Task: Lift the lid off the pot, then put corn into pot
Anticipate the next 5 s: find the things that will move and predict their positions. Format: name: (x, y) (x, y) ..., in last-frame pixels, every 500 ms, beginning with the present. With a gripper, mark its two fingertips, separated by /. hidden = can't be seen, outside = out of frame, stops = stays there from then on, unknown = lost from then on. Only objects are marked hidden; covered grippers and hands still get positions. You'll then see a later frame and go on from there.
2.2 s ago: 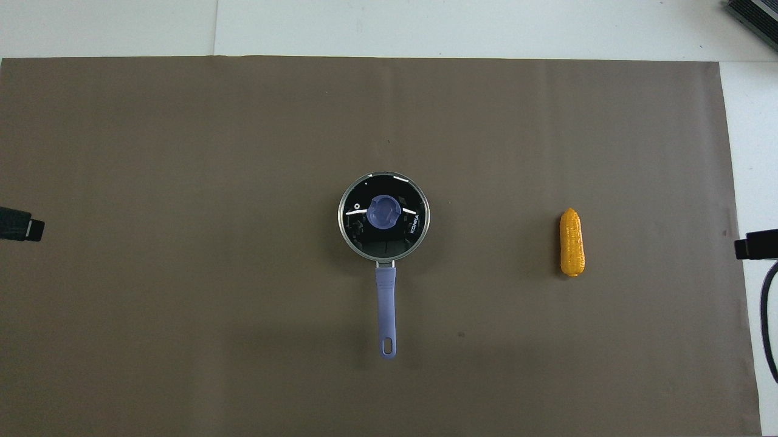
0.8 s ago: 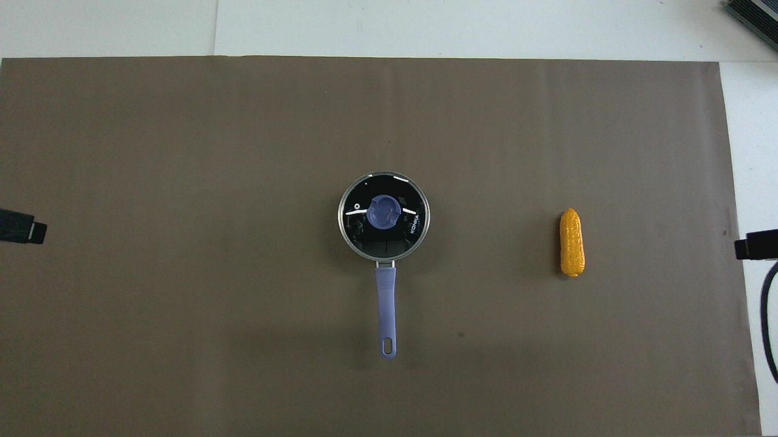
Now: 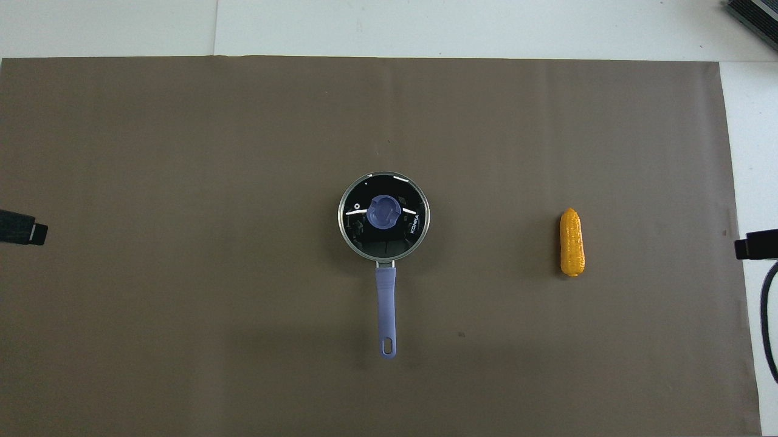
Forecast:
robot's left gripper: (35, 234)/outside (36, 237)/outside (41, 235)/outside (115, 232)/(41, 217) (261, 238)/(197, 225) (341, 241)/(284, 230) (391, 232)/(341, 224) (403, 215)/(357, 208) (400, 209)/(363, 203) (397, 207)/(366, 202) (394, 199)/(363, 192)
robot's right gripper: outside/(743, 250) outside/(744, 250) outside/(742, 250) outside/(742, 250) outside/(742, 250) outside/(723, 232) (679, 201)/(622, 205) (620, 213)/(573, 218) (604, 228)/(561, 233) (596, 238)/(554, 243) (583, 241)/(562, 244)

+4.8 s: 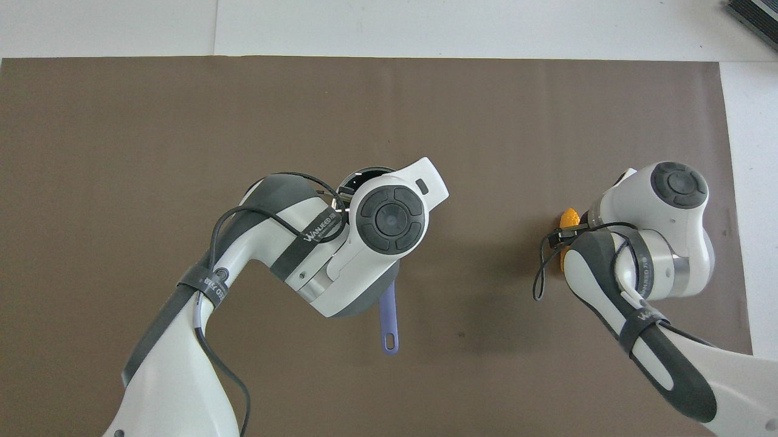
glass lid with blue knob: (379, 211) (375, 201) (315, 192) (233, 173) (173, 189) (149, 205) (154, 215) stops
yellow corn cob: (571, 242) (578, 230) (581, 209) (522, 208) (439, 212) (388, 213) (378, 210) (381, 211) (382, 215) (384, 220) (387, 223)
robot's left gripper: (394, 203)/(363, 196) (392, 195)/(359, 187) (331, 183)/(296, 179) (243, 159)/(208, 161) (160, 175)/(128, 181) (152, 195)/(122, 203) (157, 203)/(128, 210) (159, 205)/(131, 211) (163, 201)/(125, 208) (139, 171)/(90, 177) (87, 159)/(23, 161)
robot's right gripper: (591, 240)/(557, 244) (587, 230)/(569, 232) (596, 208)/(575, 207) (529, 212)/(509, 205) (442, 218)/(427, 204) (389, 219)/(377, 203) (384, 215)/(372, 200) (388, 216)/(374, 204) (391, 220)/(374, 207) (400, 215)/(364, 189) (484, 189)/(440, 169)

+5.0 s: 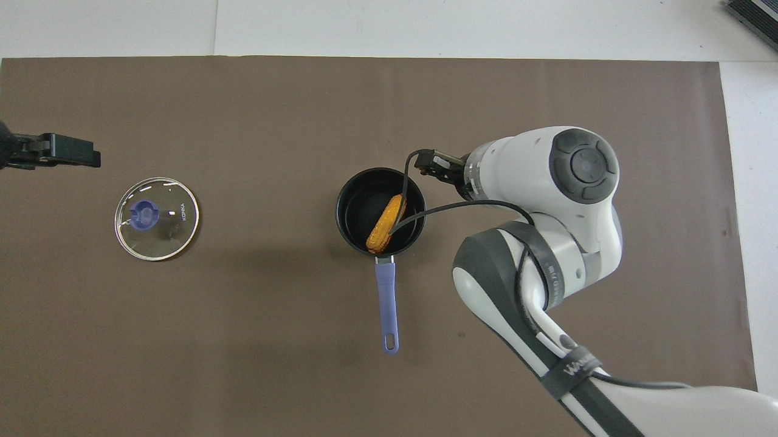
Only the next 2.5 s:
robot's left gripper: (91, 158)/(29, 161) (75, 176)/(2, 174) (61, 199)/outside (67, 214)/outside (57, 229)/outside (39, 230)/outside
robot's right gripper: (472, 190)/(429, 169) (565, 187)/(515, 169) (646, 213)/(586, 194) (754, 219)/(692, 213) (777, 218)/(713, 216) outside/(742, 244)

